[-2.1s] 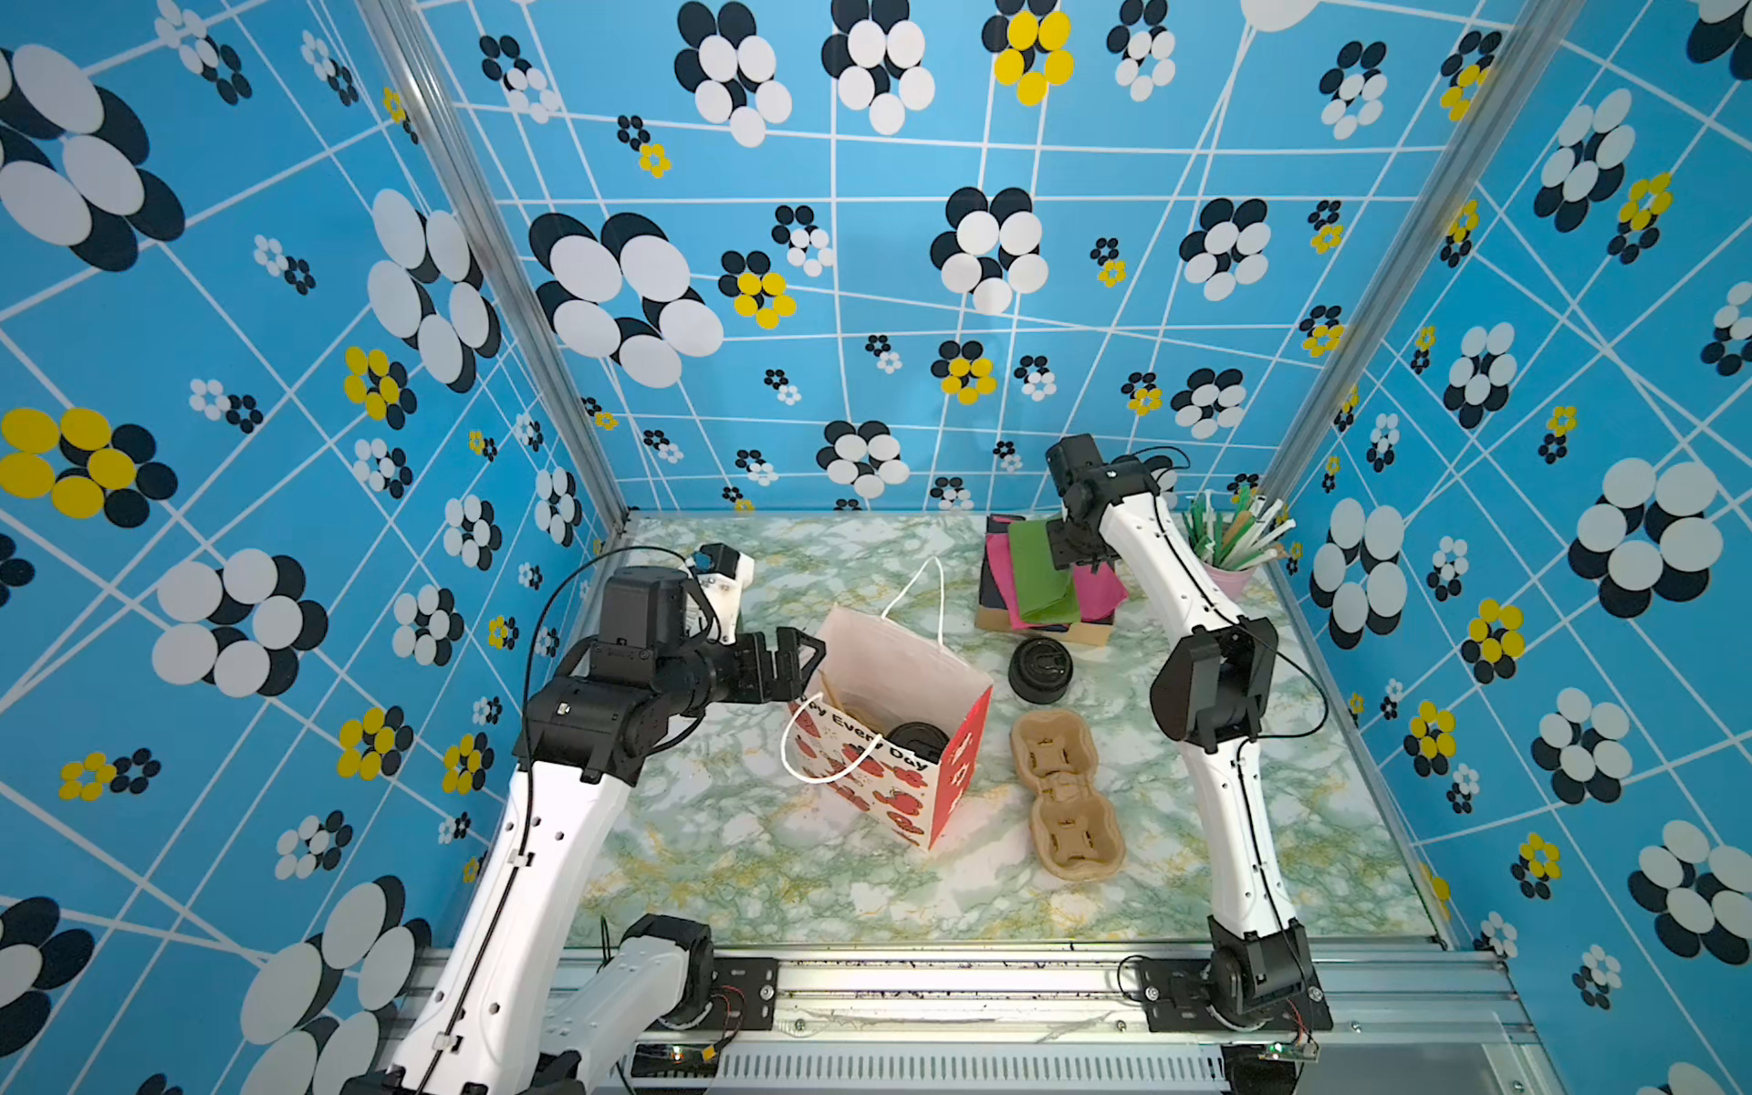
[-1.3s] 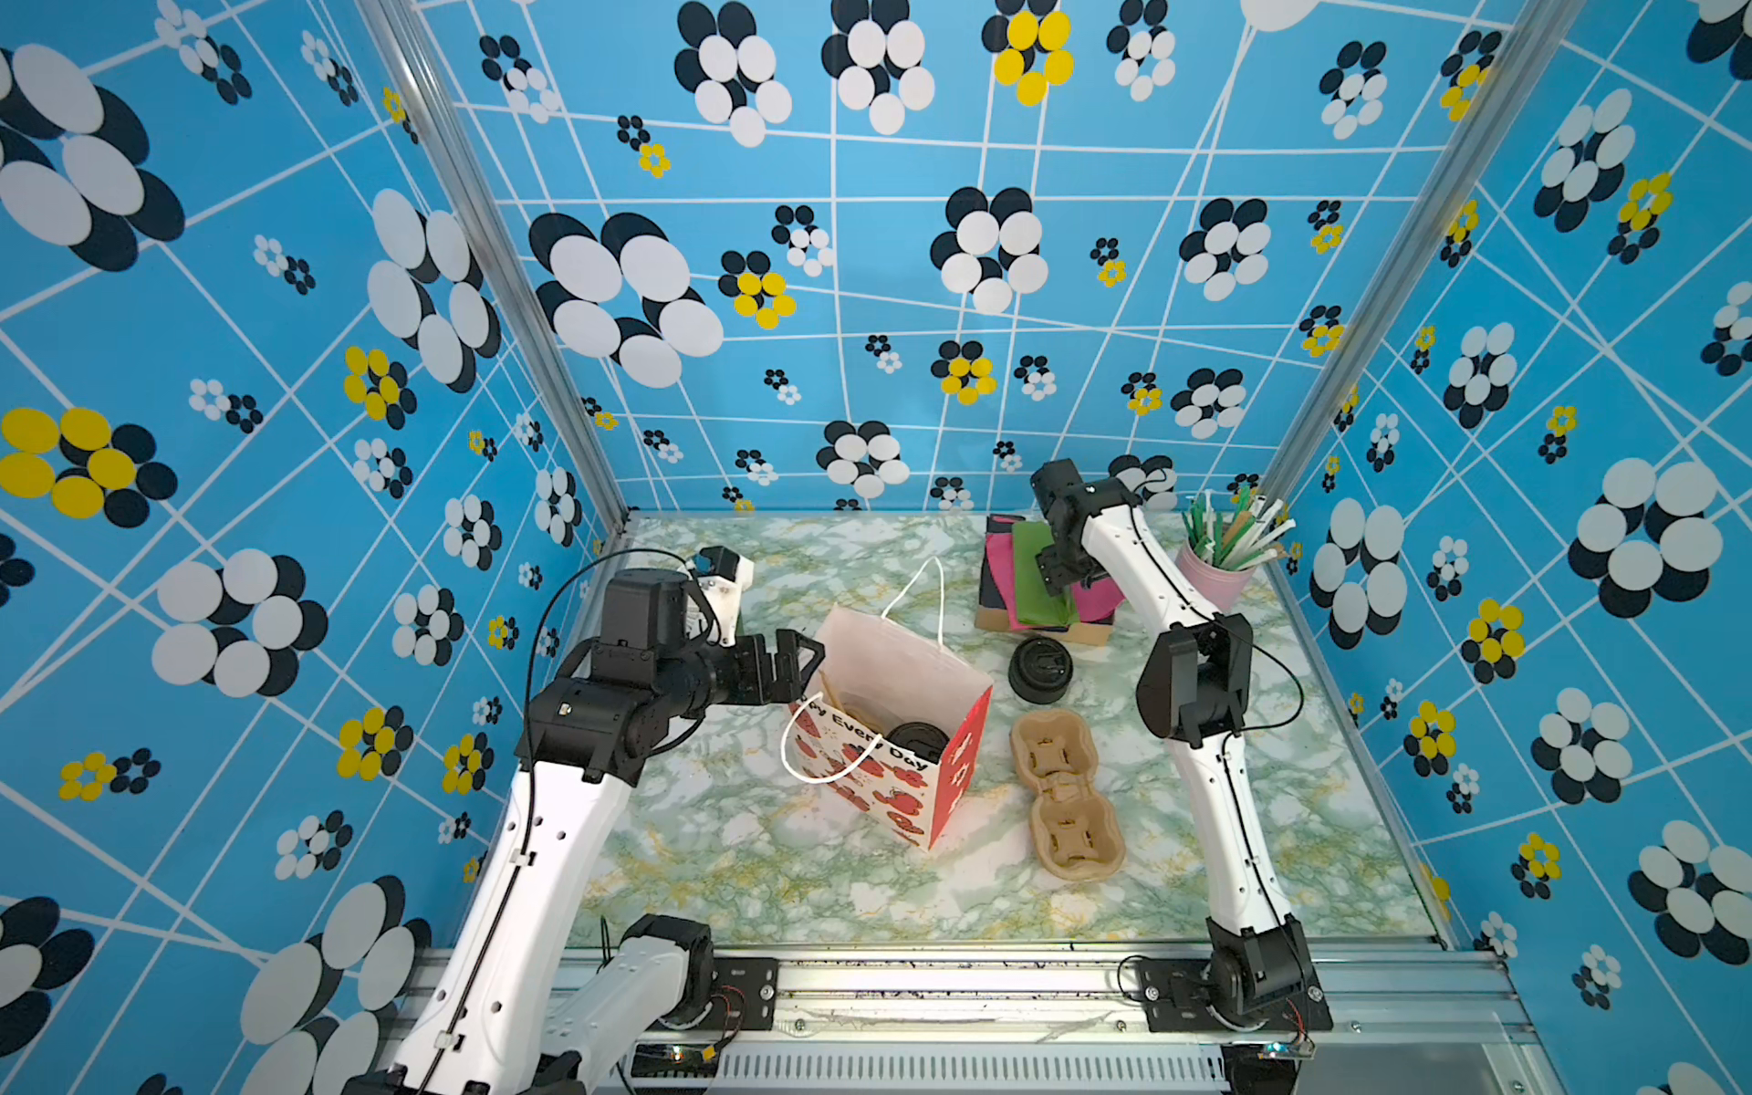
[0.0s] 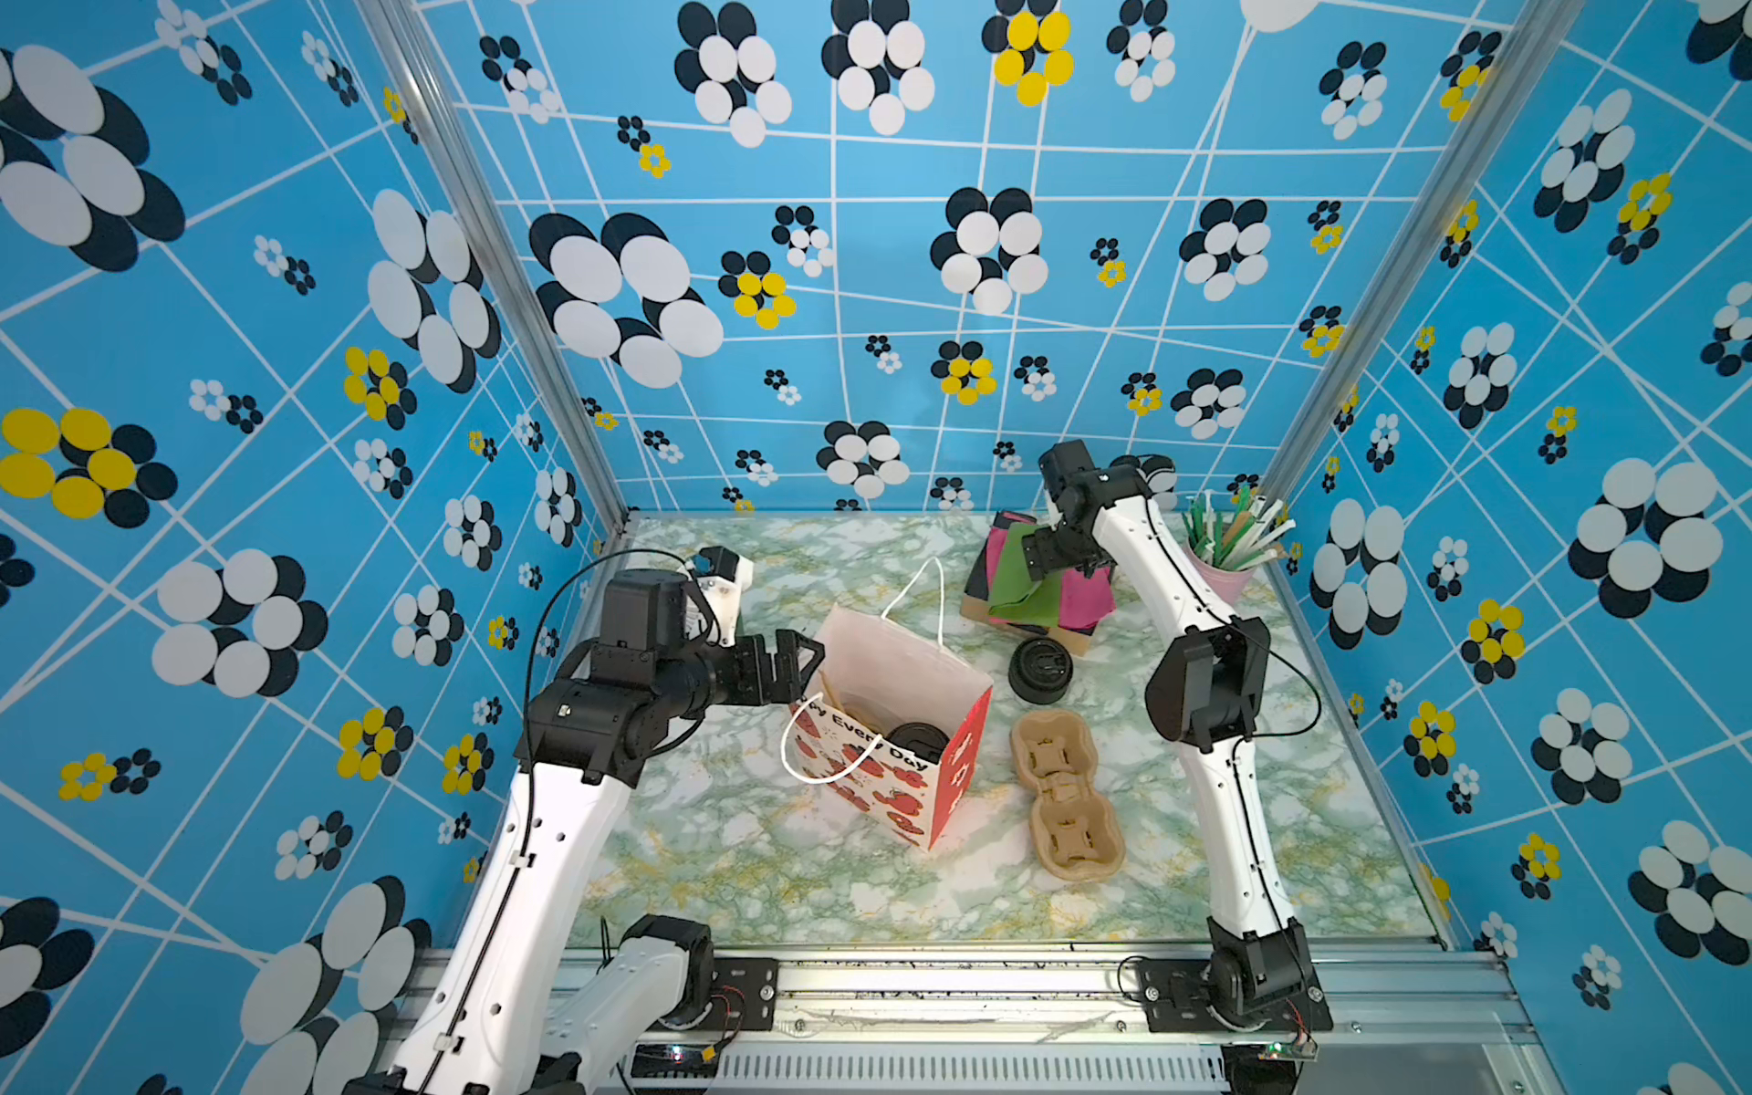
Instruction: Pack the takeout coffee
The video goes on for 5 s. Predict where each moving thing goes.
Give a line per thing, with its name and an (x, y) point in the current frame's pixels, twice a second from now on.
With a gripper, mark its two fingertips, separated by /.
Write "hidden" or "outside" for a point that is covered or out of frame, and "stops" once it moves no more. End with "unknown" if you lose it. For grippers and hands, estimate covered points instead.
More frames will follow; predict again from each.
green napkin: (1026, 572) (1033, 574) (1035, 575) (1040, 575) (1040, 577) (1040, 578) (1040, 578) (1043, 561) (1040, 519) (1019, 506) (978, 602)
robot's left gripper: (757, 649)/(824, 649) (757, 647)/(824, 647) (757, 647)/(824, 647) (757, 647)/(824, 647) (756, 647)/(823, 648) (752, 646)/(820, 647) (750, 647)/(818, 648) (749, 646)/(817, 647) (755, 620)/(823, 629) (805, 553)/(858, 600) (855, 545)/(882, 619)
robot's right gripper: (1039, 571)/(1096, 560) (1063, 577)/(1108, 562) (1058, 601)/(1105, 578) (1052, 567)/(1110, 548) (1012, 532)/(1062, 526) (1005, 557)/(1040, 556) (1013, 566)/(1034, 565) (1027, 549)/(1029, 549) (1070, 437)/(1072, 437) (1023, 476)/(1024, 475) (997, 586)/(998, 584)

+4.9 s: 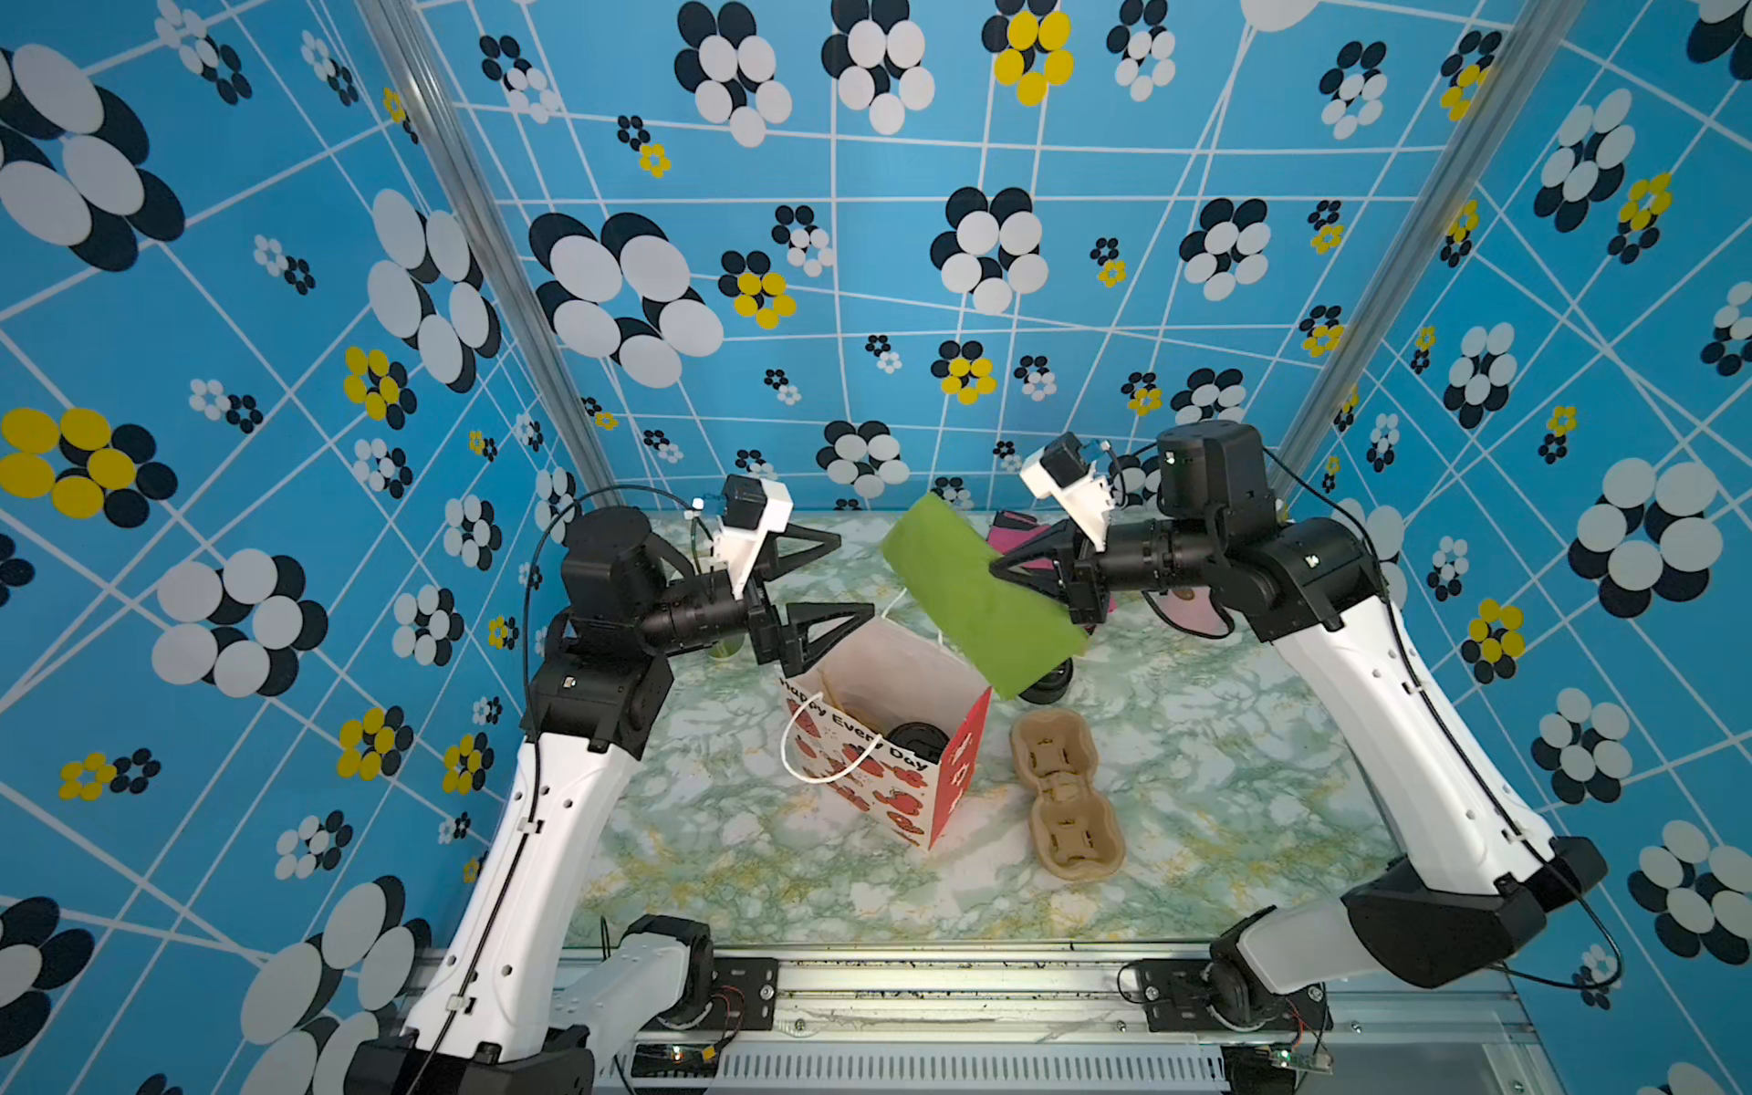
green napkin: (980, 594) (972, 632) (972, 660) (968, 662) (953, 643) (939, 627) (913, 622) (901, 630) (862, 647) (845, 663) (858, 676)
robot's left gripper: (845, 542)/(877, 611) (894, 543)/(904, 631) (910, 548)/(911, 637) (923, 591)/(922, 630) (914, 605)/(914, 606) (888, 585)/(889, 586) (874, 593)/(874, 594) (855, 589)/(855, 590) (816, 599)/(816, 600) (814, 610)/(814, 611) (846, 627)/(846, 628)
robot's right gripper: (993, 569)/(994, 568) (989, 612)/(990, 610) (978, 643)/(978, 641) (977, 642)/(976, 639) (975, 631)/(975, 623) (986, 648)/(994, 605) (986, 628)/(987, 626) (977, 664)/(998, 599) (1005, 690)/(1032, 624) (1008, 696)/(1038, 632) (1010, 707)/(1046, 644)

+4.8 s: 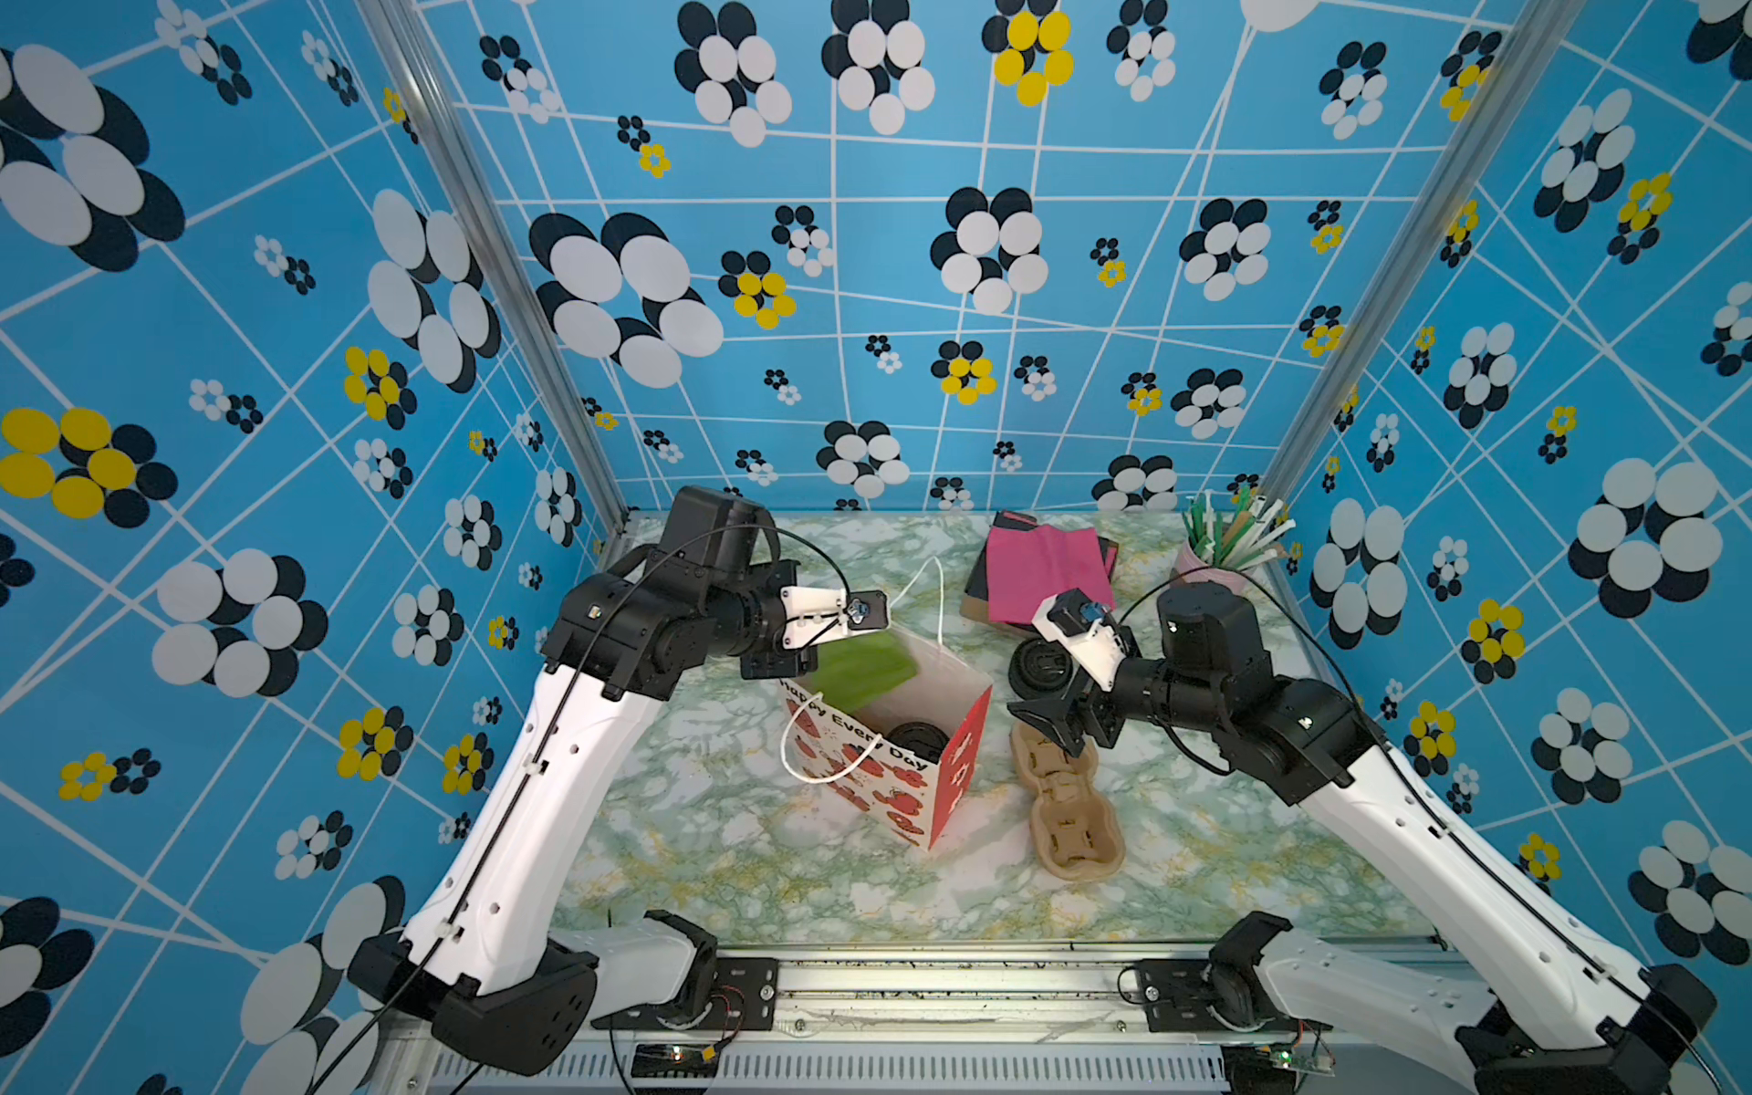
robot's left gripper: (838, 618)/(838, 620) (854, 635)/(854, 636) (870, 653)/(870, 654) (878, 663)/(878, 664) (882, 669)/(882, 674) (886, 634)/(884, 685) (851, 515)/(888, 610) (645, 535)/(734, 550) (639, 657)/(709, 638) (633, 685)/(699, 661) (647, 673)/(713, 655)
robot's right gripper: (1010, 707)/(1045, 643) (1011, 710)/(1048, 648) (1013, 714)/(1051, 652) (1014, 718)/(1053, 656) (1016, 721)/(1055, 658) (1016, 722)/(1055, 659) (1021, 716)/(1063, 653) (1057, 632)/(1128, 602) (1120, 673)/(1192, 665) (1130, 682)/(1199, 681) (1123, 658)/(1190, 656)

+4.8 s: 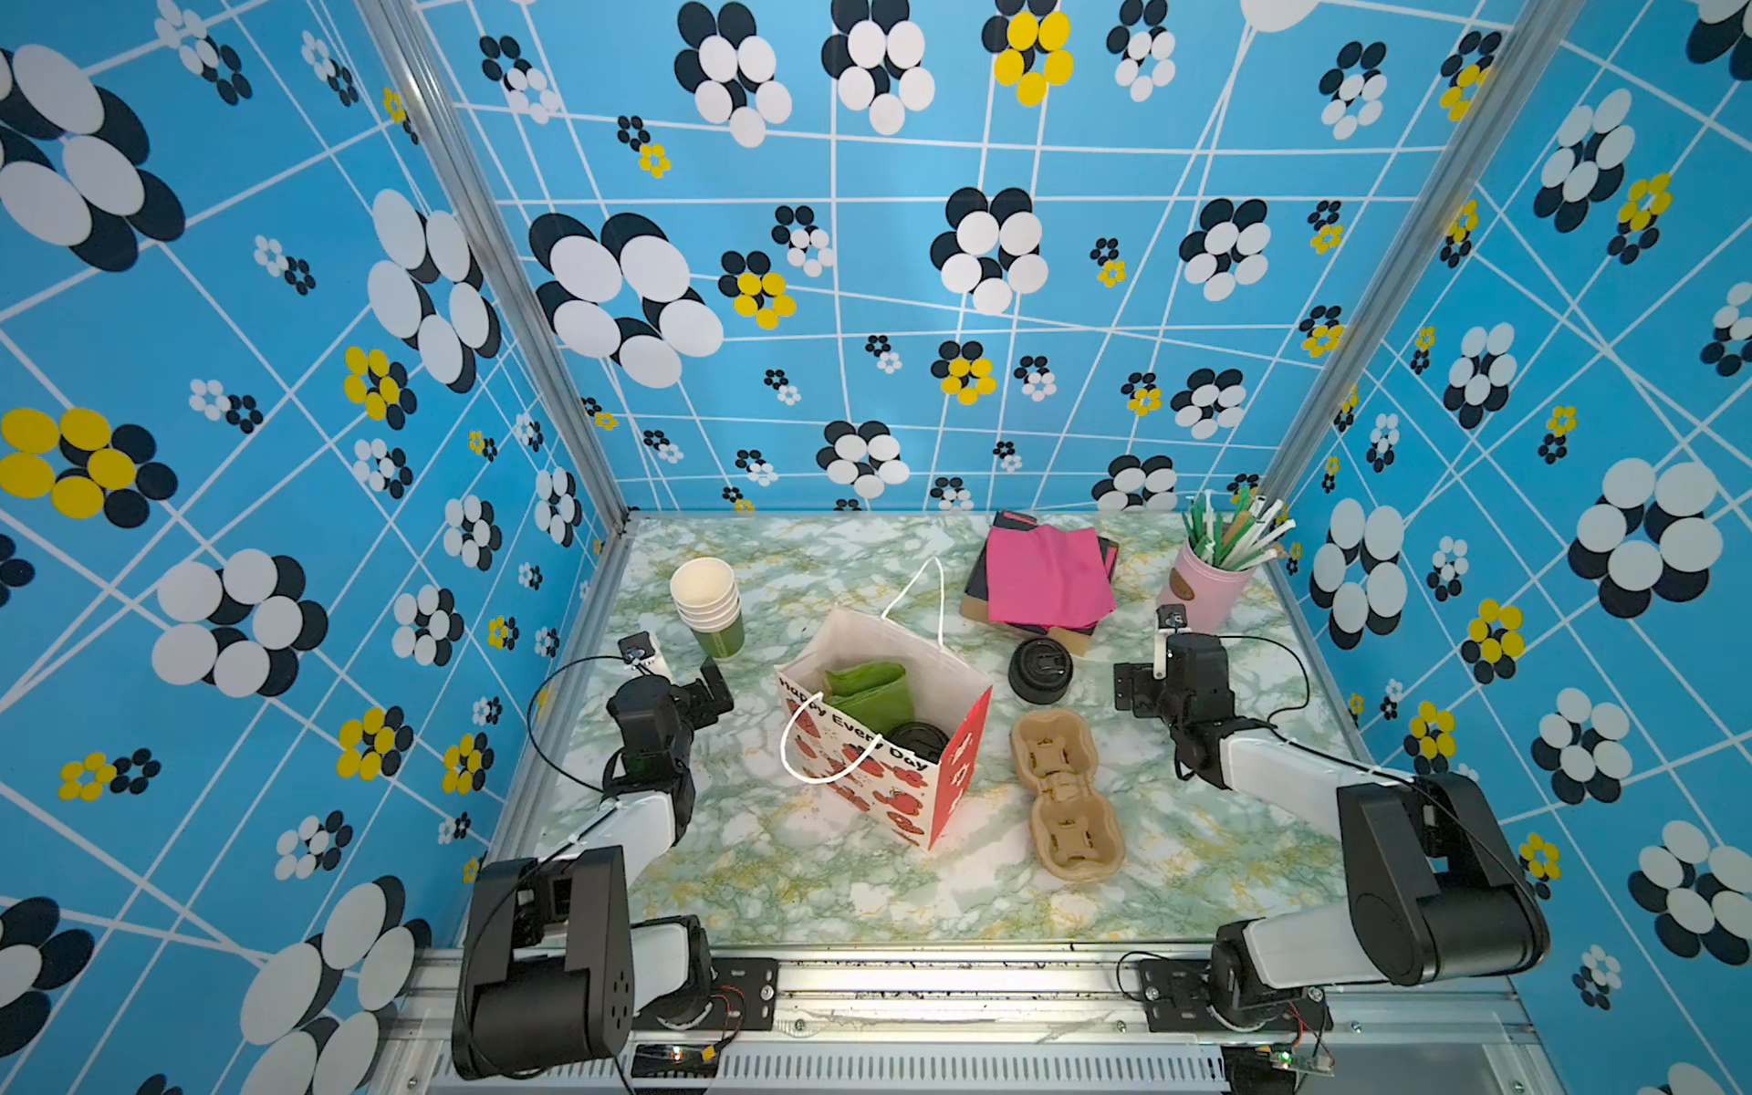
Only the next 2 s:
robot's left gripper: (639, 680)/(705, 659) (664, 668)/(731, 655) (680, 665)/(746, 658) stops

